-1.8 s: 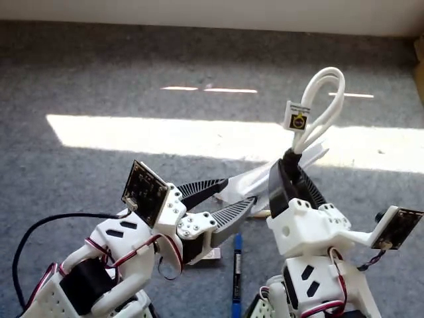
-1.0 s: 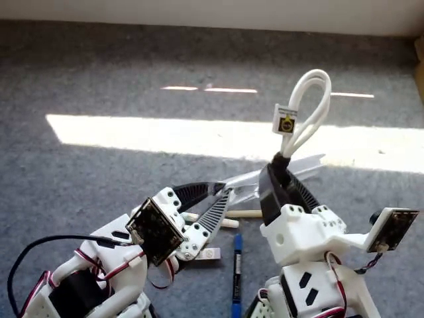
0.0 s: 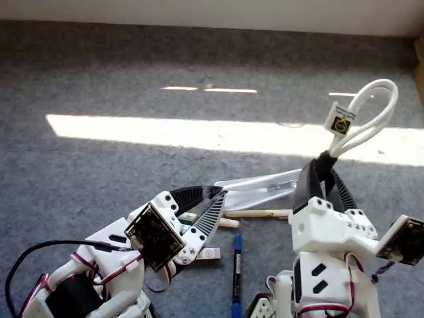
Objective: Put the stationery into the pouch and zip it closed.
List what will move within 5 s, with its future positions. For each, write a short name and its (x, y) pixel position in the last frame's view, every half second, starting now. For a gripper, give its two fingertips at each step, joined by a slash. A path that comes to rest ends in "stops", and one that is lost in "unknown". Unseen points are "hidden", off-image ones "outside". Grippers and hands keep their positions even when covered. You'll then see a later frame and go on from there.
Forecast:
translucent zipper pouch: (268, 189) (267, 193) (265, 199) (256, 191) (233, 162) (211, 153) (197, 164) (186, 170) (180, 169) (167, 170) (141, 167)
left gripper: (223, 188)/(227, 191) (220, 193)/(246, 221) (219, 194)/(228, 204) (207, 180)/(211, 184) (181, 150)/(185, 153) (164, 145)/(169, 148) (157, 162)/(163, 165) (149, 174)/(154, 177) (138, 178)/(143, 180) (121, 176)/(126, 178) (94, 172)/(100, 173)
right gripper: (313, 160)/(328, 165) (313, 161)/(328, 166) (310, 166)/(324, 170) (299, 157)/(314, 160) (285, 134)/(300, 135) (266, 127)/(281, 128) (244, 137)/(258, 137) (230, 144)/(245, 144) (232, 147)/(251, 149) (239, 153)/(270, 157) (252, 155)/(289, 158)

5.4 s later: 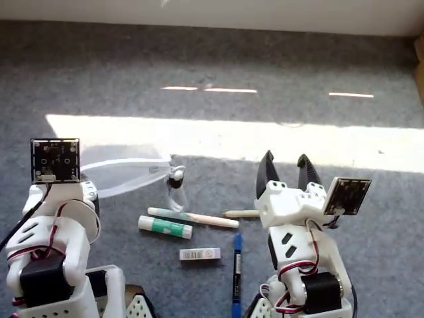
translucent zipper pouch: (123, 166) (118, 164) (126, 158) stops
left gripper: (75, 171)/(80, 172) (69, 168)/(74, 169) (79, 163)/(85, 163) (76, 165)/(81, 165) stops
right gripper: (269, 150)/(303, 154) (269, 151)/(303, 154) (265, 158)/(301, 160) (249, 182)/(285, 183) (248, 199)/(282, 202) (260, 201)/(286, 213) (267, 202)/(289, 218) (268, 204)/(289, 220) (272, 203)/(290, 218) stops

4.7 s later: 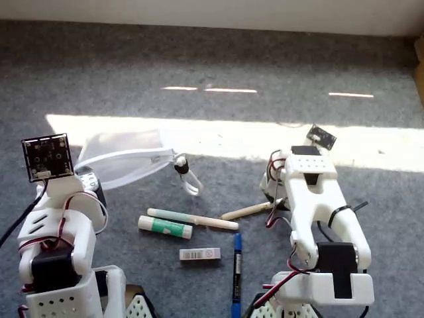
translucent zipper pouch: (125, 158) (125, 158) (126, 154) (126, 154) (126, 154) (127, 153) (127, 151) (128, 151) (136, 148) (143, 148) (146, 152)
beige pen: (262, 207) (262, 207) (261, 206) (261, 210) (262, 209) (263, 197) (270, 180) (276, 167) (283, 161) (281, 153) (271, 144)
pastel green and pink pen: (193, 219) (193, 219) (192, 221) (193, 225) (193, 229) stops
left gripper: (78, 167)/(83, 167) (79, 168)/(84, 168) (80, 168)/(85, 168) (80, 168)/(85, 168) (80, 168)/(86, 168) (81, 169)/(86, 169) (83, 168)/(88, 168) (83, 167)/(89, 167) (87, 158)/(92, 159) (91, 153)/(97, 154) (95, 154)/(100, 155)
right gripper: (275, 202)/(291, 216) (270, 203)/(288, 215) (270, 199)/(285, 213) (266, 201)/(279, 211) (265, 197)/(275, 206) (270, 179)/(279, 187) (277, 157)/(288, 165) (280, 146)/(292, 154) (285, 144)/(297, 151) (281, 139)/(294, 146) (270, 132)/(284, 139)

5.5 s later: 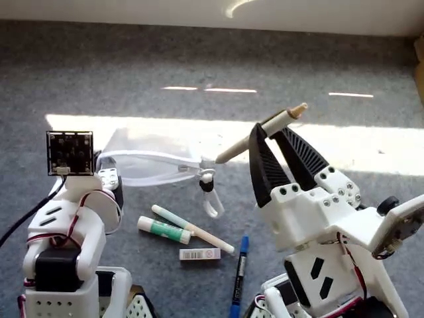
translucent zipper pouch: (149, 156) (153, 152) (157, 148) (159, 148) (159, 149) (160, 149) (160, 149) (161, 150) (154, 148) (151, 147) (150, 146)
beige pen: (262, 134) (241, 127) (220, 121) (178, 133) (159, 145) (163, 148) (172, 148) (168, 151) (163, 151) stops
left gripper: (98, 156)/(104, 157) (103, 148)/(108, 149) (107, 139)/(112, 141) (109, 138)/(114, 140) (109, 138)/(115, 140) (110, 138)/(115, 140) (110, 138)/(115, 140) (111, 139)/(116, 140) (103, 138)/(109, 139) stops
right gripper: (258, 124)/(274, 131) (236, 119)/(253, 123) (213, 114)/(232, 116) (169, 131)/(187, 126) (149, 145)/(165, 138) (155, 149)/(170, 138) (166, 149)/(181, 133) (169, 152)/(184, 134) (198, 157)/(217, 140) (217, 179)/(239, 167) (231, 206)/(257, 200)

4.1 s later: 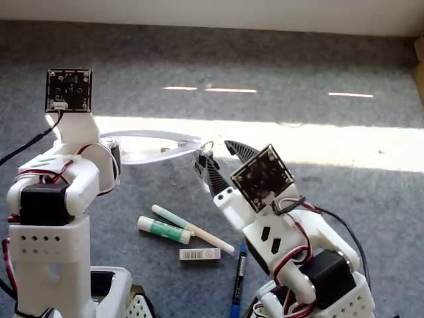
blue and black marker: (240, 281) (240, 281) (240, 281) (240, 281) (240, 281) (240, 281) (239, 281) (236, 282) (236, 282) (236, 275) (234, 259)
right gripper: (205, 158)/(225, 141) (220, 184)/(243, 174) (234, 211)/(260, 207) (237, 231)/(263, 230) (233, 241)/(257, 241) (232, 247)/(254, 248) (235, 248)/(253, 250) (236, 248)/(248, 250) (236, 246)/(247, 248) (238, 235)/(248, 237) (237, 215)/(248, 217)

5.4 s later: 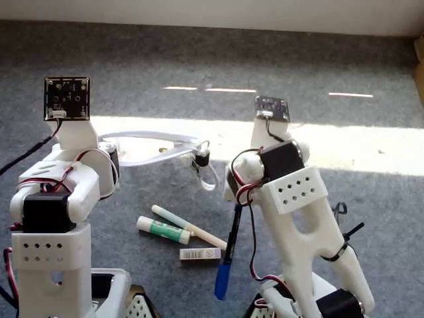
blue and black marker: (231, 244) (232, 215) (230, 185) (215, 152) (194, 132) (174, 112) (167, 113) (165, 136) (156, 148) (145, 155) (139, 155)
right gripper: (236, 197)/(246, 199) (238, 172)/(250, 172) (239, 146)/(252, 146) (227, 126)/(243, 123) (205, 112)/(222, 108) (183, 99)/(202, 94) (175, 102)/(193, 96) (169, 126)/(183, 121) (161, 143)/(174, 137) (151, 155)/(163, 149) (146, 157)/(158, 149)

